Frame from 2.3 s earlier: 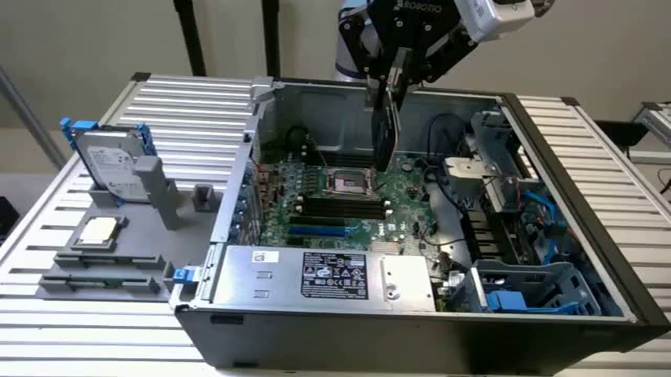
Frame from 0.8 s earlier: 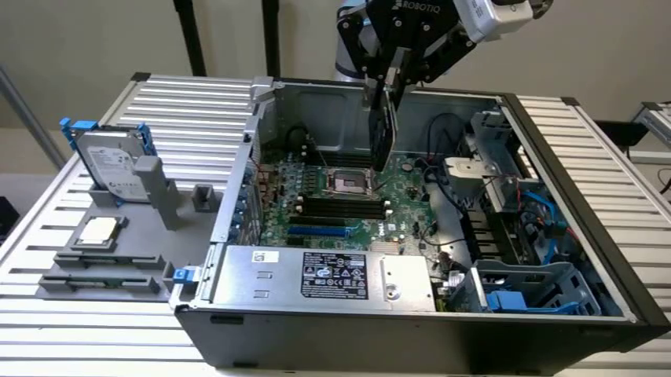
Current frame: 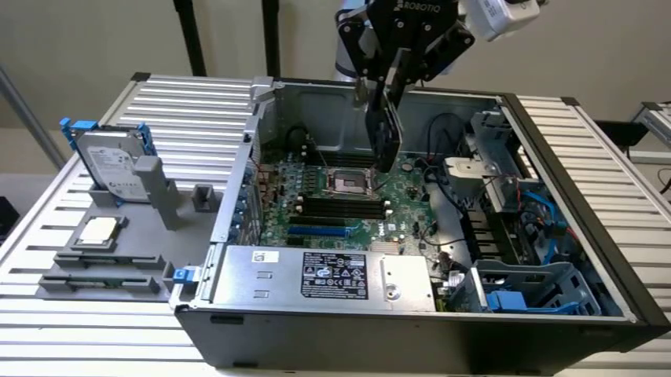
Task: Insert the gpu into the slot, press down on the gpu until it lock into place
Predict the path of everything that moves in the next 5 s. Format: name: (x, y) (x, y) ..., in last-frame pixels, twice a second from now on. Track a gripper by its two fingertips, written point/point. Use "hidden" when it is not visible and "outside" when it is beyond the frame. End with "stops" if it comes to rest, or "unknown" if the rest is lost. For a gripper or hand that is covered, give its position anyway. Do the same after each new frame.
gripper: (387, 104)/(373, 104) (386, 105)/(373, 105) (385, 105)/(372, 106) (384, 106)/(372, 108) (383, 107)/(372, 109) (383, 108)/(372, 111) (382, 109)/(372, 113) (381, 111)/(372, 116) (380, 115)/(372, 120) (379, 118)/(372, 123) (378, 120)/(372, 127)

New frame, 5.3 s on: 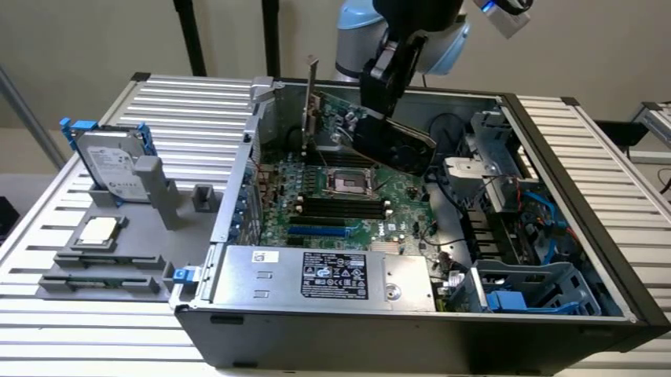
graphics card with black cooler: (371, 132) (370, 134) (368, 136) (366, 138) (361, 141) (357, 144) (352, 147) (345, 154) (341, 162) (338, 169) (333, 177)
gripper: (377, 121)/(372, 128) (376, 122)/(372, 129) (374, 123)/(372, 131) (373, 124)/(371, 132) (372, 126)/(371, 135) (368, 130)/(368, 138) (359, 135)/(358, 144) (352, 142)/(351, 150) (349, 149)/(349, 158) (346, 157)/(345, 166) (340, 164)/(340, 173)

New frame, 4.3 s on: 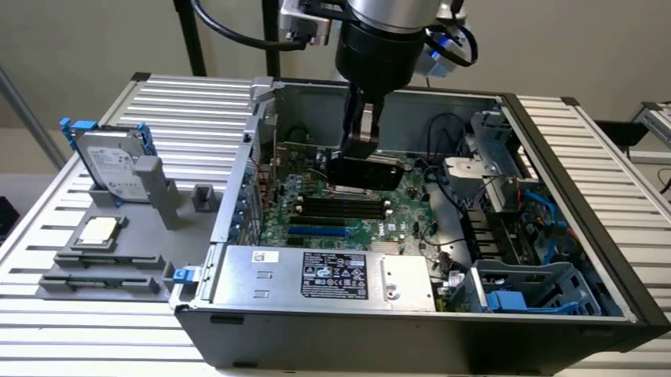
graphics card with black cooler: (340, 167) (335, 174) (331, 180) (329, 184) (326, 188) (324, 192) (322, 196) stops
gripper: (347, 154)/(347, 163) (343, 161)/(343, 170) (336, 167)/(335, 176) (332, 171)/(331, 181) (330, 176)/(330, 185) (329, 180)/(329, 190) (329, 184)/(329, 193) stops

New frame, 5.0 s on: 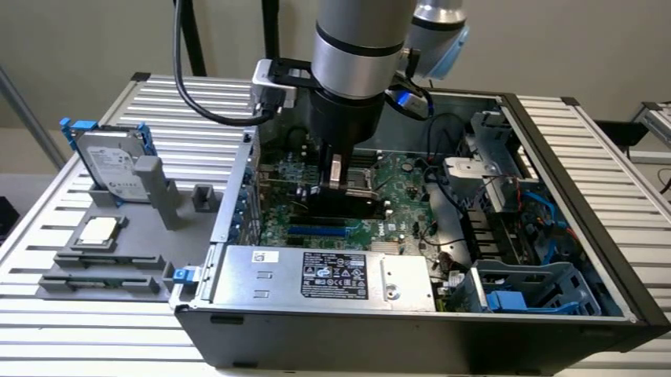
graphics card with black cooler: (320, 198) (319, 200) (318, 202) (318, 203) (317, 205) (317, 207) stops
gripper: (327, 186)/(326, 196) (326, 188)/(326, 198) (326, 189)/(325, 198) (325, 192)/(325, 201) (325, 195)/(324, 204) stops

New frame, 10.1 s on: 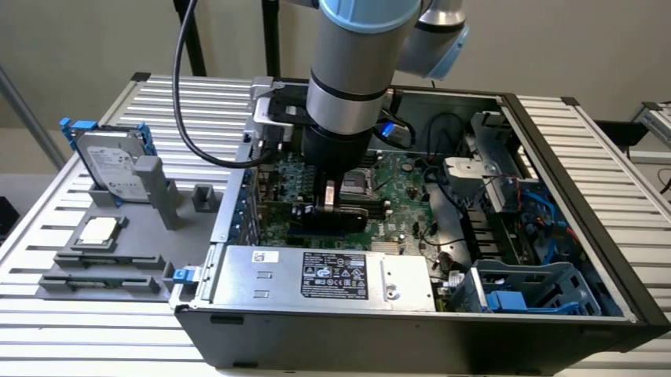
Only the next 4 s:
gripper: (320, 204)/(320, 213) (321, 206)/(321, 214) (321, 207)/(321, 216) (321, 208)/(321, 217) (321, 209)/(321, 218) (321, 208)/(321, 218) (321, 197)/(322, 210) (321, 188)/(321, 200) (319, 185)/(319, 197)

